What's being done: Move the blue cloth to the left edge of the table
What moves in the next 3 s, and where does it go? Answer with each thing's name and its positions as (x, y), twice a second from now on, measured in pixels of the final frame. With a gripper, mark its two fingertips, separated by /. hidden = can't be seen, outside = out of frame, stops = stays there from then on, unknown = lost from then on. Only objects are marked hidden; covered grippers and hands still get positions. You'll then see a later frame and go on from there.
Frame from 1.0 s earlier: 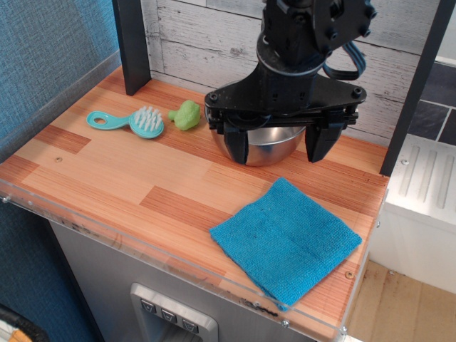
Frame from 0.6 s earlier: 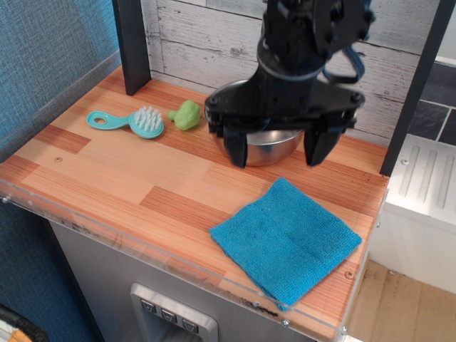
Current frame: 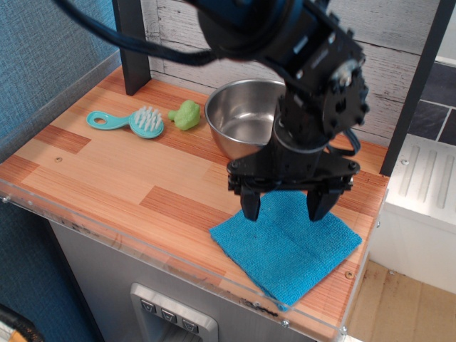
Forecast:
blue cloth: (285, 241) (285, 241) (257, 232) (213, 213) (166, 190) (126, 182) (119, 177)
black robot gripper: (252, 220)/(315, 220) (255, 244)/(313, 243) (228, 241)/(283, 238) (186, 224)/(238, 216) (141, 202)/(191, 191) (99, 191)/(150, 179) (91, 185)/(142, 170)

